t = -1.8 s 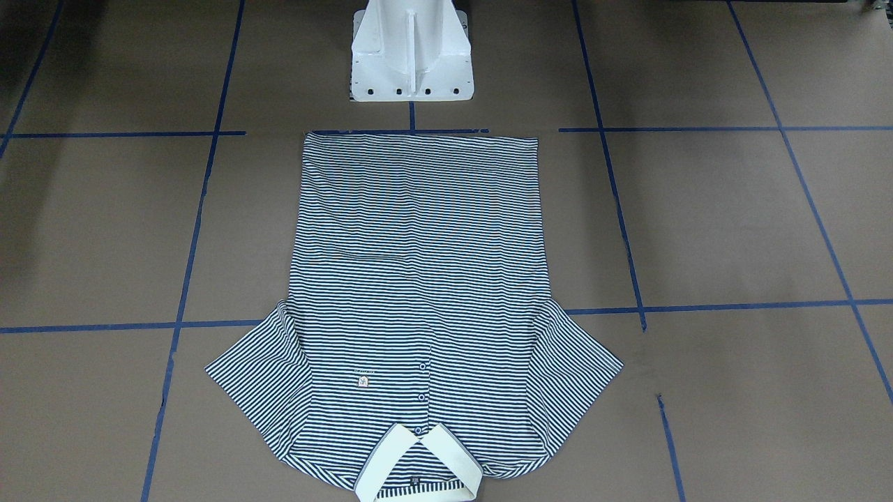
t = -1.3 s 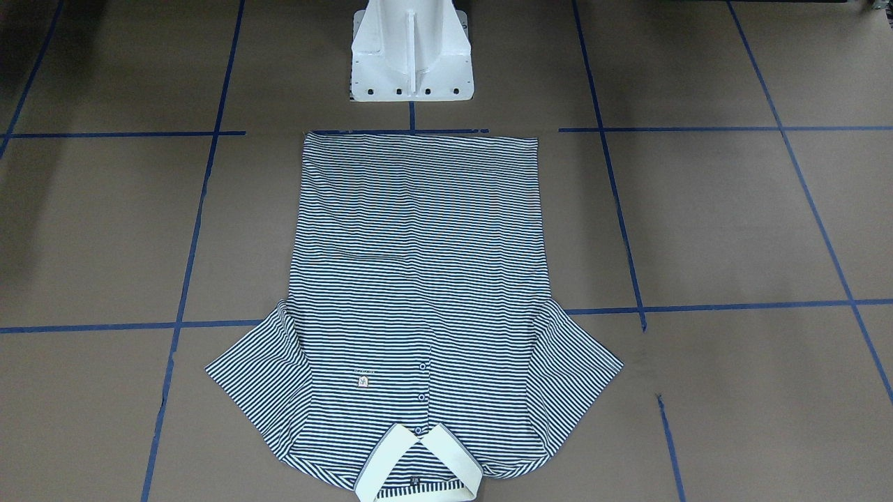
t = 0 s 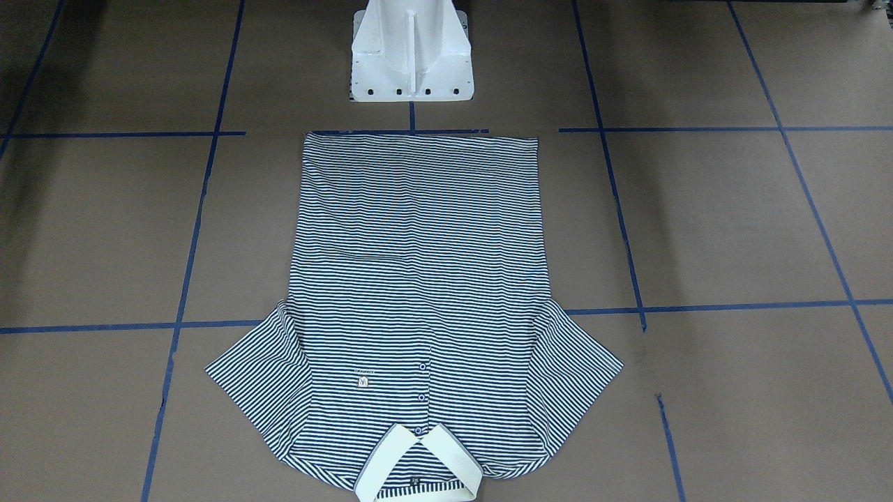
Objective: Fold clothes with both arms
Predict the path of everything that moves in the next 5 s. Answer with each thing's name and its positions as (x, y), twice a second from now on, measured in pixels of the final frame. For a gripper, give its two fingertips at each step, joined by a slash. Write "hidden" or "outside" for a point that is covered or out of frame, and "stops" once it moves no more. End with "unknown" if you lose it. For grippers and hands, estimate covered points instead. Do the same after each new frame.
robot's right gripper: outside outside (199, 364)/(154, 368) (231, 371)/(197, 373) (230, 372)/(198, 372) (227, 374)/(201, 375) (224, 374)/(200, 374) (217, 375)/(212, 375) (238, 372)/(238, 372) (318, 353)/(318, 353) (362, 348)/(361, 348)

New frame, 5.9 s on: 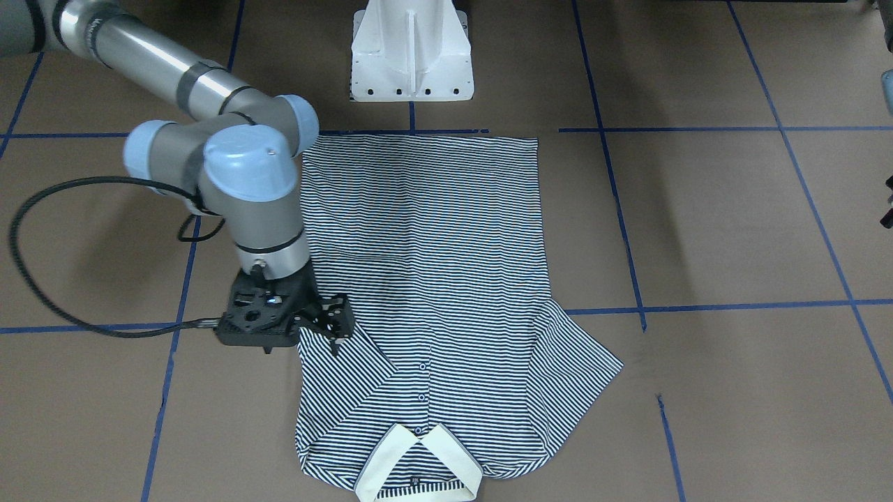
robot's left gripper: outside/(885, 227) (862, 281)/(808, 257) (732, 332)/(690, 321) (669, 362)/(635, 358) (643, 372)/(612, 370) (628, 369)/(601, 367) (610, 368)/(604, 367) (586, 368)/(585, 368) (521, 363)/(520, 364) (504, 357)/(483, 358) (522, 306)/(469, 300)
robot's right gripper: (334, 353)/(273, 351) (148, 342)/(77, 358) outside outside outside outside outside outside outside outside (47, 270)/outside

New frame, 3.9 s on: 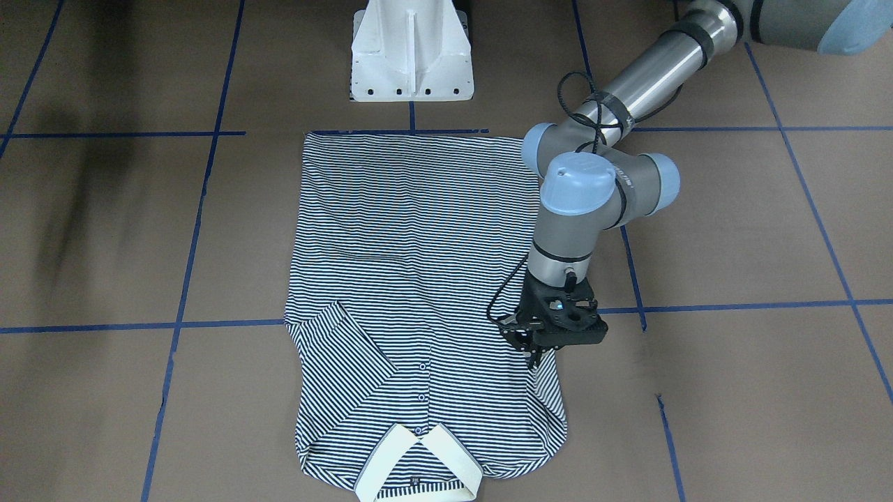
robot's left gripper: (532, 365)/(531, 365) (502, 360)/(491, 361) (516, 318)/(467, 314) (531, 231)/(479, 220) (540, 166)/(494, 159) (534, 145)/(513, 146) (537, 147)/(516, 148) (538, 147)/(517, 149) (538, 147)/(517, 149) (538, 146)/(517, 148) (526, 146)/(524, 147)
robot's right gripper: outside outside (25, 279)/outside (173, 190)/(123, 202) (264, 133)/(223, 136) (283, 125)/(248, 126) (289, 124)/(253, 124) stops

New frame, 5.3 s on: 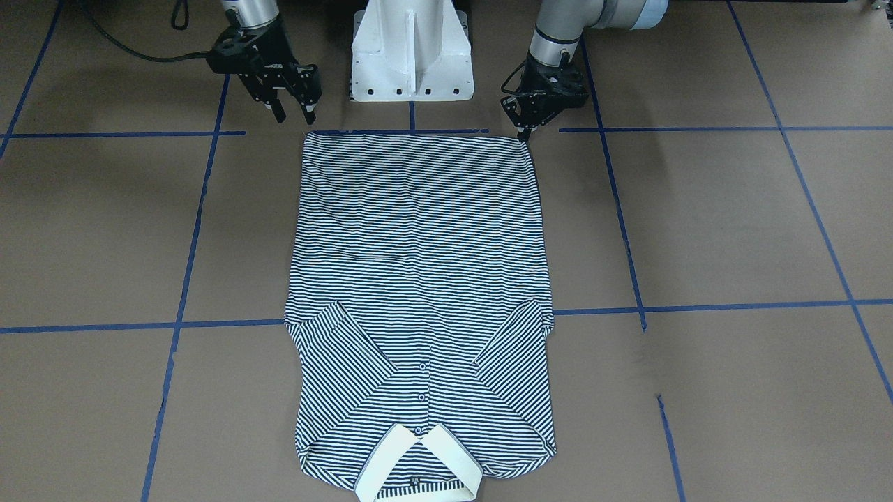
striped polo shirt: (420, 315) (420, 315) (420, 315) (420, 315) (416, 290) (410, 250) (404, 210) (407, 238) (412, 278) (414, 295) (414, 297)
robot's left gripper: (521, 142)/(521, 142) (518, 139)/(518, 139) (516, 137)/(515, 137) (515, 136)/(514, 136) (514, 135)/(513, 135) (511, 122)/(511, 122) (527, 36)/(526, 36) (542, 75)/(541, 75) (575, 173)/(575, 173) (574, 276)/(573, 276) (575, 321)/(574, 321)
robot's right gripper: (312, 125)/(283, 123) (332, 136)/(307, 132) (329, 141)/(306, 137) (323, 150)/(301, 145) (317, 150)/(309, 148) (308, 128)/(307, 128) (268, 36)/(268, 36) (259, 58)/(259, 58) (257, 184)/(257, 184) (272, 313)/(271, 313) (276, 362)/(276, 362)

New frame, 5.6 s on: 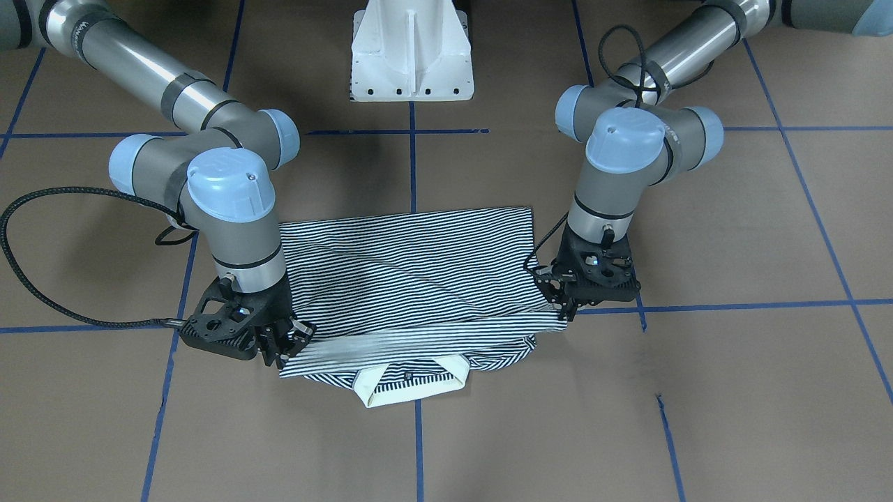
striped polo shirt: (414, 298) (414, 298) (414, 298) (414, 298) (414, 298) (417, 300) (420, 302) (438, 312) (493, 338) (545, 364) (545, 364)
robot's left gripper: (566, 317)/(561, 317) (581, 300)/(533, 290) (580, 247)/(534, 238) (547, 225)/(522, 223) (537, 217)/(513, 215) (521, 208)/(507, 207) (523, 215)/(523, 215) (591, 269)/(591, 269) (662, 372)/(662, 372) (702, 432)/(698, 432) (723, 424)/(677, 415)
robot's right gripper: (282, 366)/(275, 365) (265, 360)/(214, 357) (234, 336)/(171, 339) (230, 335)/(168, 337) (225, 336)/(163, 337) (224, 336)/(161, 337) (224, 336)/(162, 337) (224, 336)/(162, 336) (228, 335)/(167, 335) (253, 332)/(195, 329) (350, 342)/(307, 328)

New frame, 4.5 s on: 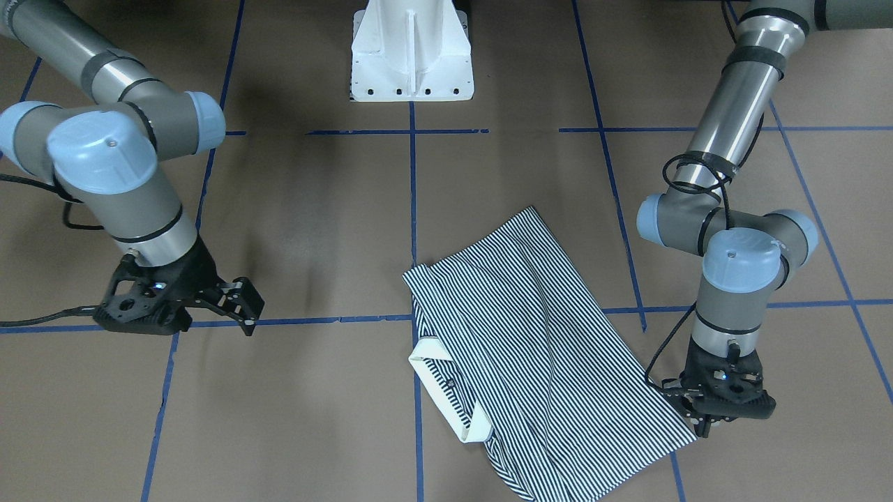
striped polo shirt: (546, 364) (545, 364) (544, 364) (544, 364) (542, 364) (536, 363) (514, 354) (469, 332) (423, 311) stops
robot's left gripper: (700, 432)/(698, 432) (722, 425)/(678, 416) (731, 418)/(669, 405) (732, 416)/(671, 404) (732, 415)/(671, 402) (732, 415)/(671, 402) (730, 411)/(669, 398) (724, 408)/(663, 394) (722, 408)/(661, 394) (715, 401)/(655, 386) (714, 398)/(655, 383)
robot's right gripper: (250, 333)/(192, 329) (345, 341)/(301, 327) (416, 362)/(383, 347) (440, 358)/(408, 343) (433, 360)/(408, 348) (420, 361)/(418, 361) (384, 323)/(383, 322) (325, 258)/(324, 257) (334, 237)/(315, 235) (366, 209)/(316, 205) (376, 194)/(336, 194)

